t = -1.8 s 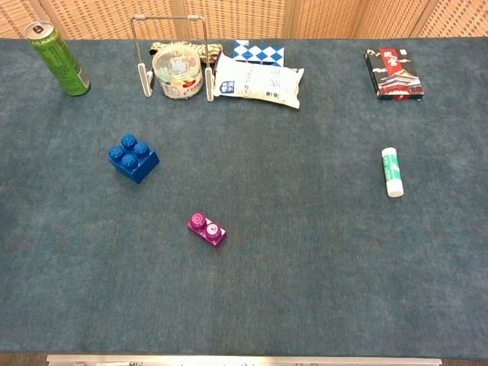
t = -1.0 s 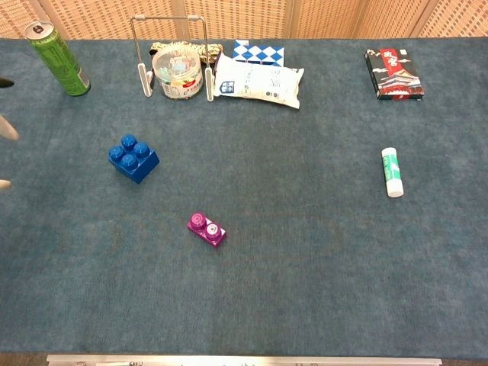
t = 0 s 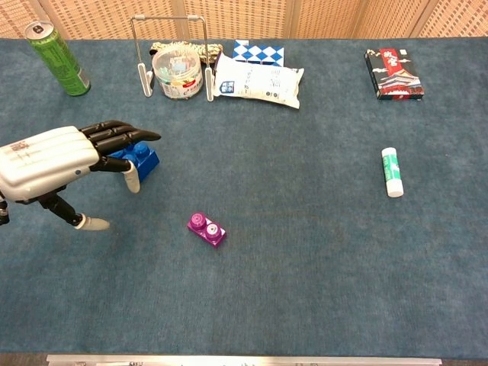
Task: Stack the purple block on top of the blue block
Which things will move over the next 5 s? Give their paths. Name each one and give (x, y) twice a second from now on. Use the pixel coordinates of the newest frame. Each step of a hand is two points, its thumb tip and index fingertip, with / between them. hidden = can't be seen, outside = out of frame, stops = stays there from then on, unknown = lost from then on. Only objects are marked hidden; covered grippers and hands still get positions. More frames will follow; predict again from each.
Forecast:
white robot hand: (108, 225)/(136, 191) (134, 221)/(157, 193) (157, 219)/(175, 196) (162, 223)/(178, 200) (170, 227)/(184, 205) (180, 231)/(192, 210) (186, 231)/(198, 210) (190, 233)/(203, 212) (192, 234)/(206, 214) (192, 235)/(207, 216) (192, 237)/(205, 218)

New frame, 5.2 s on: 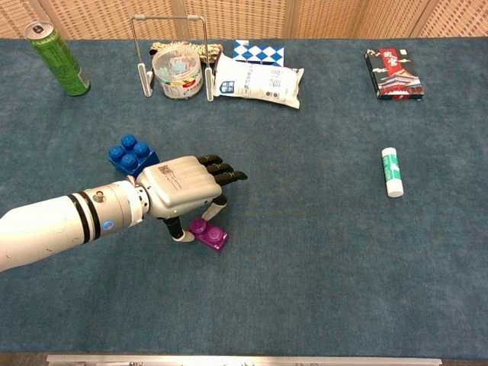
purple block: (208, 234) (208, 234) (203, 230) (189, 219) (160, 183) (137, 167) (129, 162) (115, 147) (104, 150) (112, 153) (118, 153)
white robot hand: (193, 237)/(204, 219) (194, 239)/(203, 220) (187, 237)/(194, 217) (174, 225)/(181, 205) (145, 191)/(152, 169) (120, 175)/(128, 153) (111, 166)/(121, 146) (97, 149)/(108, 132) (86, 150)/(98, 134) (94, 154)/(105, 137) (100, 153)/(112, 137)

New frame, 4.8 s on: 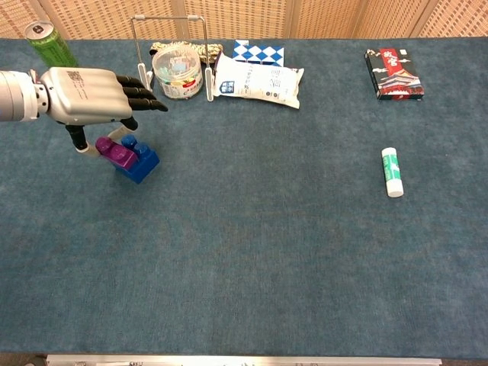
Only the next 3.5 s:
purple block: (117, 153) (120, 152) (122, 155) (123, 158) (125, 160) (124, 157) stops
white robot hand: (98, 153)/(111, 137) (103, 153)/(115, 136) (105, 155)/(117, 140) (107, 158)/(118, 143) (108, 160)/(120, 145) (106, 155)/(130, 140) (85, 139)/(133, 110) (23, 127)/(50, 88)

